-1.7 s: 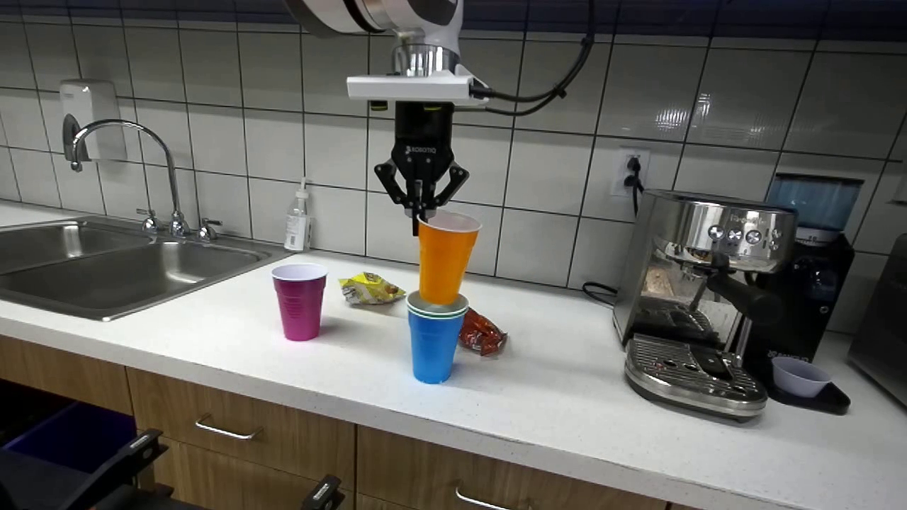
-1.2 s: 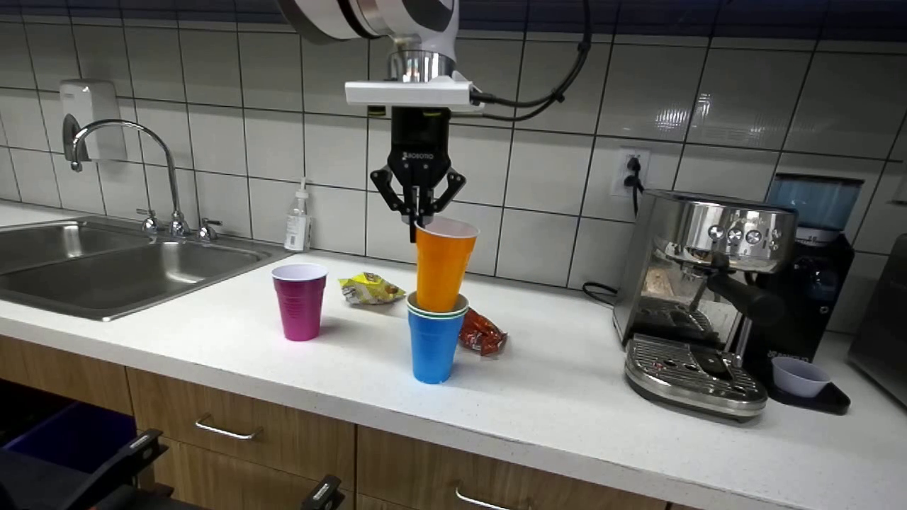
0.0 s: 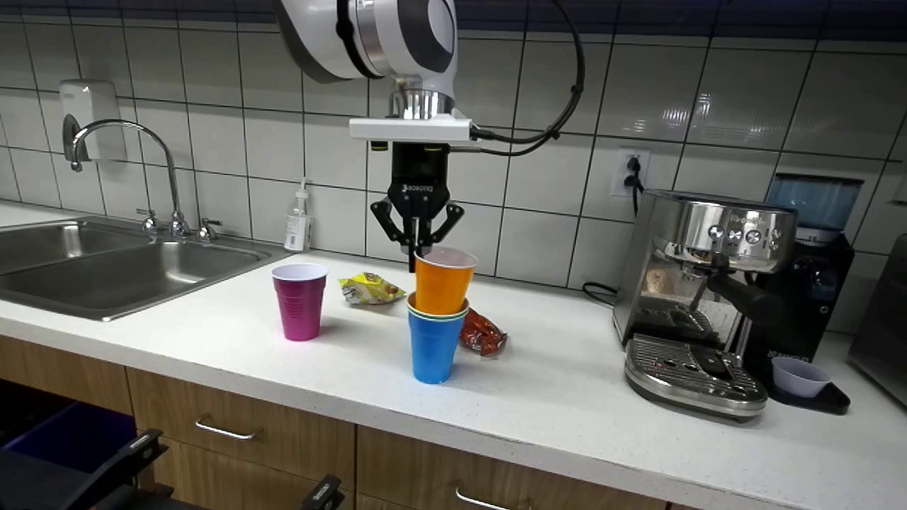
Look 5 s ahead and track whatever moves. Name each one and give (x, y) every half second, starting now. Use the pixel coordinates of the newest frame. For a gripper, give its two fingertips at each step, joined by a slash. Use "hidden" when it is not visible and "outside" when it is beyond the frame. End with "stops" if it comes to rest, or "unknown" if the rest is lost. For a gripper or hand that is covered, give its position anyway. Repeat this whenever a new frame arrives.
orange plastic cup: (441, 292) (439, 304) (438, 317) (437, 327) stops
gripper: (418, 273)/(415, 273) (420, 284)/(417, 284) (420, 290)/(416, 290) (435, 287)/(398, 286) (439, 267)/(381, 266) (413, 256)/(355, 256) (386, 250)/(326, 251) (365, 250)/(305, 250) (359, 251)/(300, 251) (348, 258)/(292, 258) (348, 265)/(293, 264)

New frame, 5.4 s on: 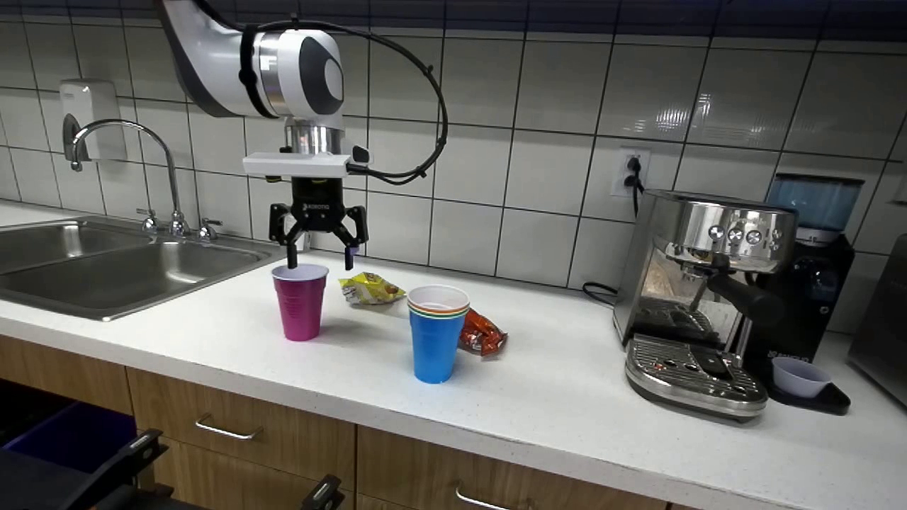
magenta plastic cup: (300, 300) (300, 300) (300, 300) (300, 300) (300, 294) (299, 287) (301, 275) (309, 255) (323, 238) (340, 231) (356, 225)
gripper: (347, 269)/(295, 269) (349, 275)/(297, 274) (349, 282)/(302, 281) (335, 289)/(317, 289) (326, 287)/(323, 287) (324, 280)/(321, 280) (325, 265)/(322, 265) (334, 243)/(331, 242) (350, 225)/(347, 224) (367, 213)/(364, 212) (383, 211)/(380, 210)

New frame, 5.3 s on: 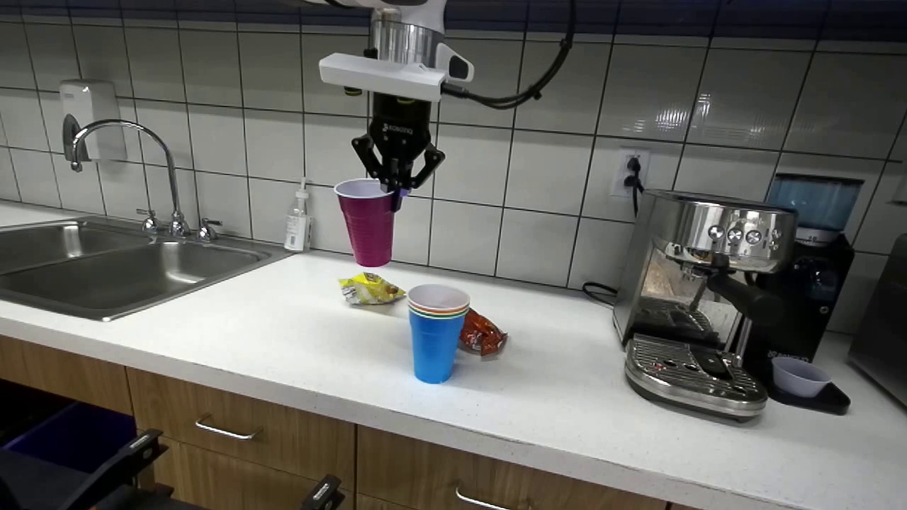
magenta plastic cup: (367, 221) (387, 225) (404, 231) (420, 236) (422, 244) (427, 256) (429, 265) (435, 276) (435, 286) (432, 296) (430, 306)
gripper: (396, 212)/(393, 211) (415, 215)/(412, 215) (432, 220)/(429, 219) (450, 225)/(447, 225) (452, 232)/(448, 231) (457, 243)/(453, 242) (460, 252)/(456, 252) (466, 262)/(463, 261) (464, 275)/(461, 275) (458, 285)/(454, 284) (457, 294)/(453, 294)

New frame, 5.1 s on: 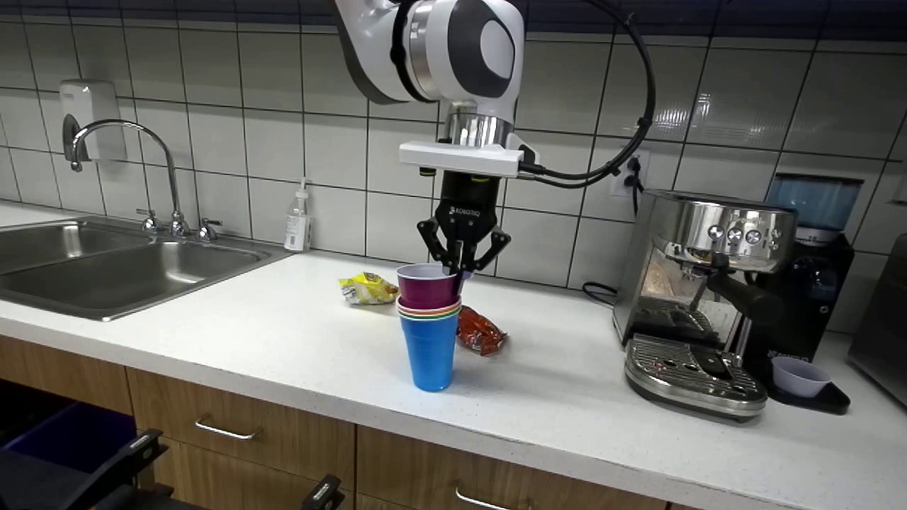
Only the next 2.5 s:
magenta plastic cup: (429, 309) (430, 329) stops
gripper: (457, 297)/(453, 296) (468, 301)/(444, 296) (488, 291)/(433, 281) (492, 280)/(433, 270) (488, 267)/(429, 258) (488, 267)/(429, 258)

